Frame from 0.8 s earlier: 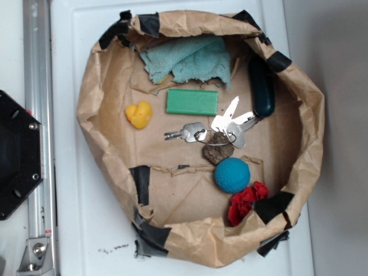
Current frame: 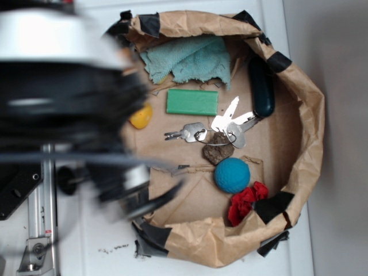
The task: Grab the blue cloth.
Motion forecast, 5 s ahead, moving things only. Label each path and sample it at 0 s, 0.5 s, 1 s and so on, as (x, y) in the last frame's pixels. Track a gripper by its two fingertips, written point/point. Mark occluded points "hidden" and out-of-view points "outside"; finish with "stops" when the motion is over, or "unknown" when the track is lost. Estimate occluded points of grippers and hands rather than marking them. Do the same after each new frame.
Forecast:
light blue cloth: (187, 61) (187, 61) (187, 61) hidden hidden (187, 61) (187, 61) (190, 67) (192, 69) (196, 75) (203, 84)
green rectangular block: (192, 102) (192, 102) (192, 102) (192, 102) (192, 102) (192, 102) (192, 102) (186, 106) (180, 107) (177, 108) (175, 110)
robot's right gripper: (87, 86)/(119, 164) (156, 63)/(199, 113) (156, 62)/(199, 111) (173, 67)/(223, 97) (171, 52)/(222, 73) (161, 27)/(211, 48) (171, 28)/(217, 52) (187, 49)/(226, 77) (189, 56)/(211, 71) (194, 59)/(205, 67) (198, 61)/(209, 71)

